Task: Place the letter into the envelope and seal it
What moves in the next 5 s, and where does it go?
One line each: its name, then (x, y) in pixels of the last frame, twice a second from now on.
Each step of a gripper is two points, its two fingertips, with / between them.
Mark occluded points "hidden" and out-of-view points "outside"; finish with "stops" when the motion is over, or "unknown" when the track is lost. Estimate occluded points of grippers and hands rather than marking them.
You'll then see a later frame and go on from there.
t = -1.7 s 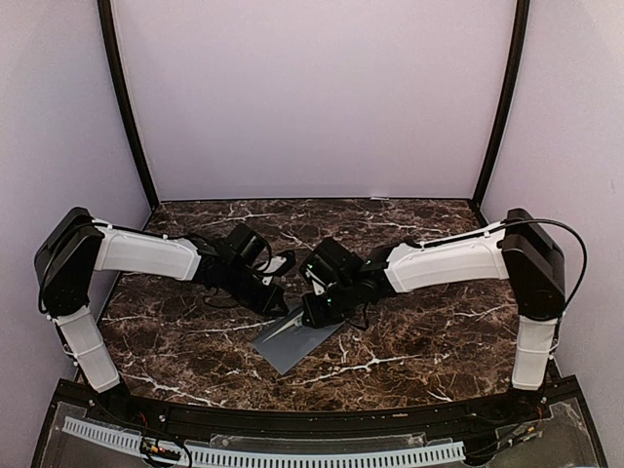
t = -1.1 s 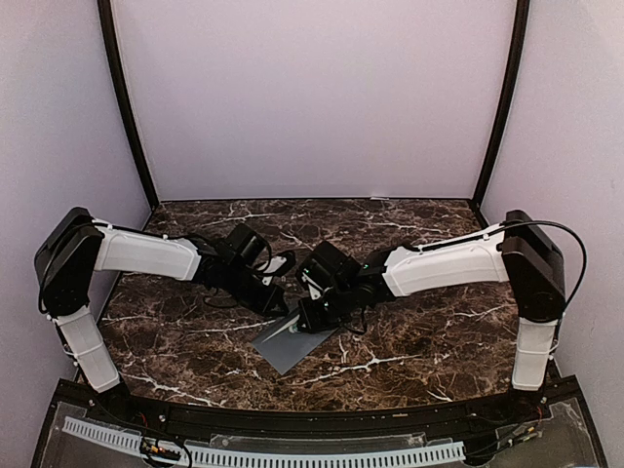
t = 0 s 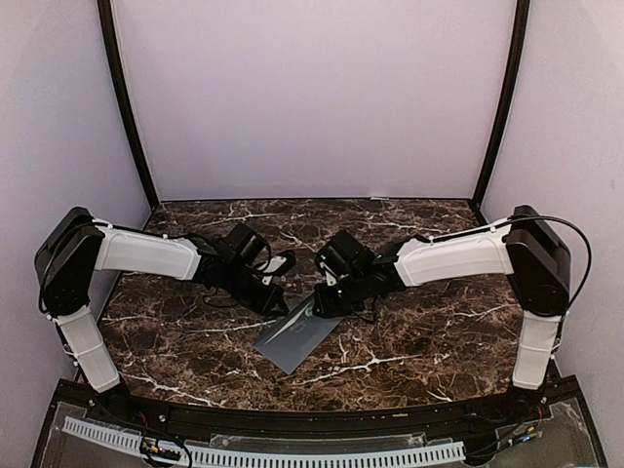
white and green glue stick: (321, 306) (312, 315) (307, 320) (315, 312) (320, 307) (323, 303) (317, 308) (308, 315) (304, 317) (303, 317) (311, 311)
robot's right gripper: (315, 312)/(322, 312) (306, 324)/(313, 323) (303, 327)/(310, 325) (312, 317)/(319, 316) (318, 307)/(325, 306) (318, 307)/(325, 306) (311, 314)/(318, 312) (304, 322)/(311, 320) (294, 327)/(301, 325) (298, 322)/(305, 320) (309, 312)/(316, 310)

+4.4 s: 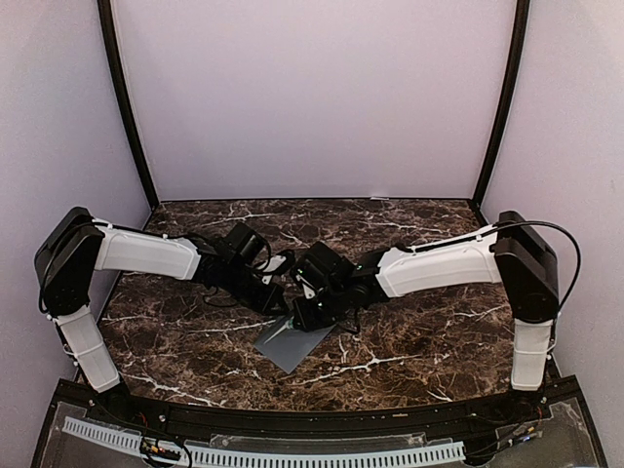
white and green glue stick: (301, 318) (310, 312) (318, 306) (317, 306) (318, 307) (317, 310) (310, 318) (305, 322) (302, 323) (306, 319) (311, 312)
robot's right gripper: (297, 323)/(304, 322) (307, 313)/(314, 312) (314, 309)/(321, 308) (311, 311)/(318, 309) (317, 315)/(324, 312) (316, 318)/(323, 316) (307, 327)/(315, 324) (300, 331)/(307, 329) (298, 332)/(305, 330) (304, 326)/(312, 323) (309, 319)/(317, 317)

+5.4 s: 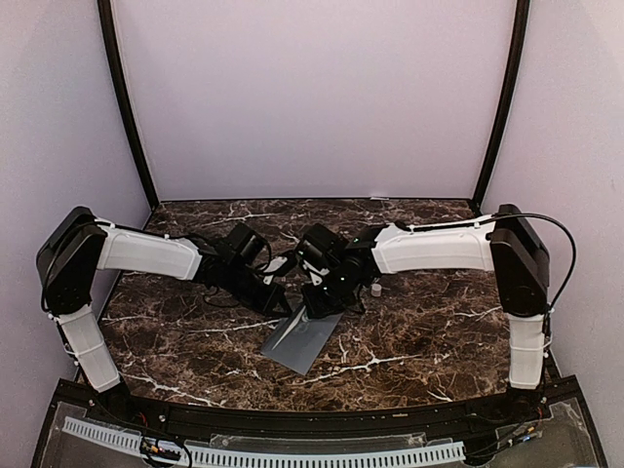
white and green glue stick: (314, 308) (315, 306) (309, 314) (304, 321) (303, 321) (307, 316) (313, 309) (315, 305) (316, 302) (330, 290) (345, 276)
robot's left gripper: (290, 314)/(290, 314) (290, 314)/(290, 314) (290, 317)/(290, 317) (290, 317)/(290, 317) (290, 317)/(290, 317) (290, 316)/(291, 316) (291, 317)/(291, 317) (291, 317)/(292, 317) (292, 316)/(292, 316) (286, 313)/(288, 313) (278, 288)/(295, 294)
robot's right gripper: (313, 315)/(320, 313) (313, 313)/(321, 311) (306, 323)/(313, 321) (300, 331)/(307, 328) (300, 331)/(308, 328) (306, 324)/(313, 322) (311, 317)/(318, 315) (314, 313)/(321, 311) (316, 309)/(323, 307) (324, 296)/(331, 294) (341, 280)/(348, 279)

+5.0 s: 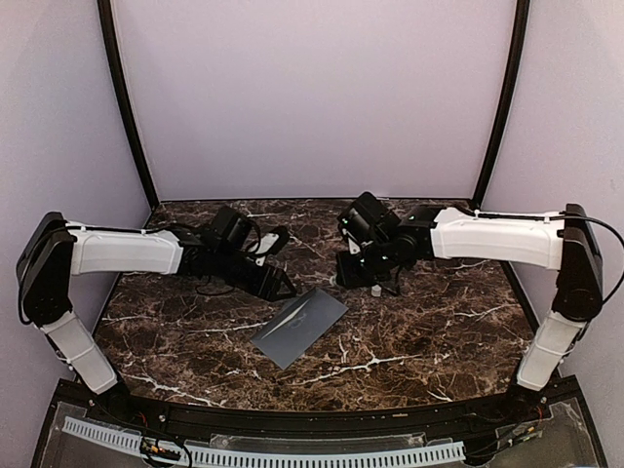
grey envelope: (299, 327) (300, 327) (300, 327) (301, 328) (304, 328) (309, 327) (314, 327) (315, 328) (316, 328) (314, 327) (303, 325)
white and green glue stick: (346, 275) (346, 271) (346, 268) (346, 267) (345, 268) (347, 270) (354, 272) (356, 273) (356, 273) (360, 277) (363, 274)
robot's left gripper: (277, 287)/(294, 293) (265, 296)/(278, 298) (282, 309)/(289, 312) (286, 316)/(292, 319) (291, 319)/(296, 321) (298, 318)/(301, 319) (305, 316)/(309, 318) (311, 314)/(314, 316) (313, 323)/(315, 324) (310, 319)/(312, 321) (292, 318)/(294, 319)
robot's right gripper: (340, 279)/(348, 279) (343, 274)/(350, 273) (341, 269)/(349, 269) (340, 268)/(347, 268) (339, 271)/(347, 270) (341, 277)/(349, 277) (349, 275)/(357, 274) (350, 275)/(357, 275) (350, 276)/(357, 276) (354, 279)/(362, 279) (357, 275)/(365, 275)

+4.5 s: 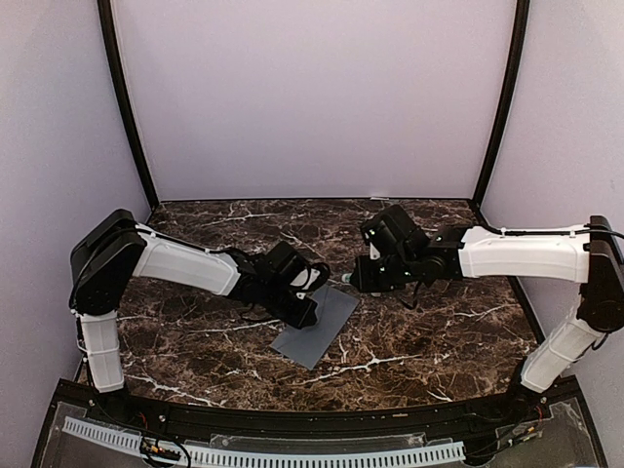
grey envelope: (315, 327) (303, 325) (297, 325) (300, 324) (302, 324) (302, 322) stops
robot's left gripper: (310, 320)/(312, 321) (292, 318)/(295, 319) (299, 309)/(301, 310) (298, 314)/(299, 314) (301, 320)/(302, 321) (301, 318)/(302, 319) (292, 310)/(293, 311) (298, 305)/(299, 306) (304, 316)/(305, 316) (304, 313)/(307, 314) (295, 296)/(300, 298)

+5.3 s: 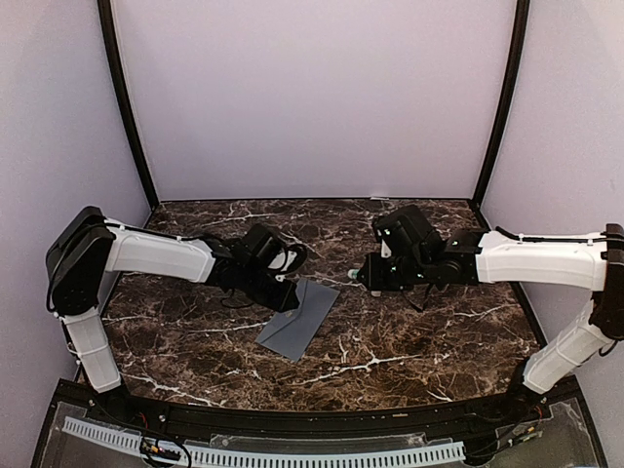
white and green glue stick: (367, 274) (361, 284) (352, 290) (341, 292) (329, 293) (316, 297) (302, 301) (290, 305) (292, 296) (294, 270) (294, 249)
robot's left gripper: (294, 304)/(297, 305) (294, 315)/(297, 316) (294, 315)/(296, 315) (294, 314)/(296, 315) (283, 312)/(286, 313) (275, 328)/(277, 328) (276, 329)/(278, 329) (276, 329)/(278, 330) (276, 329)/(278, 330) (274, 313)/(282, 316) (257, 250)/(274, 245)
robot's right gripper: (361, 275)/(368, 275) (355, 285)/(362, 286) (351, 289)/(357, 291) (343, 285)/(349, 286) (332, 292)/(338, 294) (306, 294)/(311, 295) (291, 301)/(295, 302) (287, 306)/(291, 307) (288, 308)/(293, 310) (285, 292)/(289, 294) (292, 251)/(296, 253)

